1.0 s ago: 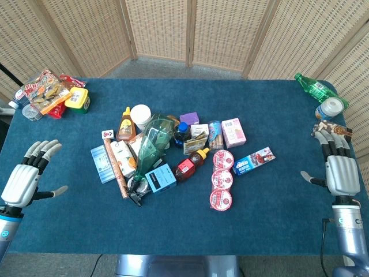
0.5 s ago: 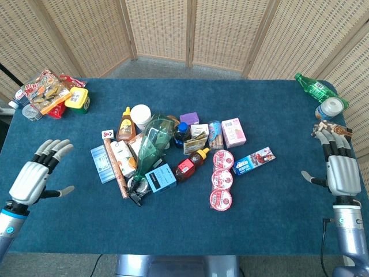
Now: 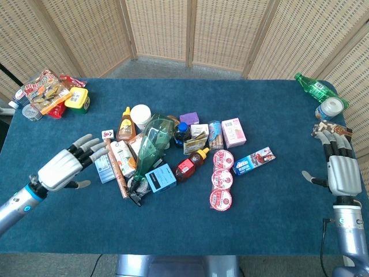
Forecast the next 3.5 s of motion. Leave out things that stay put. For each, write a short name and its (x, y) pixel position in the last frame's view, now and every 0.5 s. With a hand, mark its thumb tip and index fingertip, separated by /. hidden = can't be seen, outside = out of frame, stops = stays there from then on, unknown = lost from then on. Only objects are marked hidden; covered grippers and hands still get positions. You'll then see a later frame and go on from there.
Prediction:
green spray bottle: (151, 150) (151, 150) (151, 150) (151, 150) (150, 151) (143, 151) (143, 146) (140, 142)
white paper cup: (141, 117) (141, 117) (141, 117) (141, 117) (141, 117) (140, 106) (154, 93) (164, 88)
light blue box with black label: (161, 178) (161, 178) (161, 178) (161, 178) (161, 179) (164, 182) (165, 186) (165, 190)
left robot hand: (90, 182)/(108, 151) (117, 170)/(145, 152) (134, 168)/(161, 160) (136, 168)/(165, 166) (137, 167)/(162, 167) (137, 165)/(156, 167) (136, 162)/(153, 164) (135, 159)/(150, 160)

